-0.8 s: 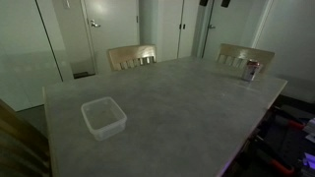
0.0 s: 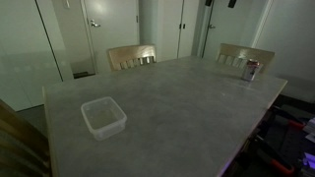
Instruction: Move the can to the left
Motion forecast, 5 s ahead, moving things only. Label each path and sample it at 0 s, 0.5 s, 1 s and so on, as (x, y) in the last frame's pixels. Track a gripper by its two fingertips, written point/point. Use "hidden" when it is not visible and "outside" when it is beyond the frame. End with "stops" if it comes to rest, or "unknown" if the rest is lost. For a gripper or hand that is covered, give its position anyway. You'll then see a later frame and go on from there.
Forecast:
silver and red soda can: (251, 70) (251, 70) (251, 70) (251, 70) (251, 70) (251, 70) (251, 70) (249, 70) (246, 68) (243, 67) (226, 61)
gripper: (229, 6)/(208, 5) (238, 11)/(217, 10) (244, 20)/(224, 19) (249, 31)/(230, 30) (257, 42)/(239, 41) (262, 54)/(245, 52) (266, 61)/(249, 60) (264, 64)/(251, 63) (262, 63)/(252, 62) (253, 61)/(243, 60) (235, 53)/(226, 52)

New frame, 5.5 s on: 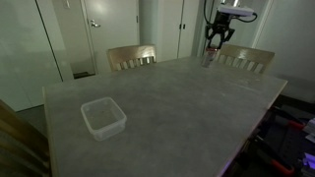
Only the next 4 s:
silver and red soda can: (209, 57) (198, 59) (192, 67) (189, 79) (184, 92) (178, 106) (172, 121) (167, 129) (168, 130)
gripper: (219, 49)/(209, 47) (207, 48)/(197, 48) (202, 55)/(190, 56) (202, 65)/(190, 67) (199, 76)/(186, 79) (195, 85)/(182, 90) (187, 101)/(174, 109) (181, 110)/(167, 119) (182, 96)/(159, 106)

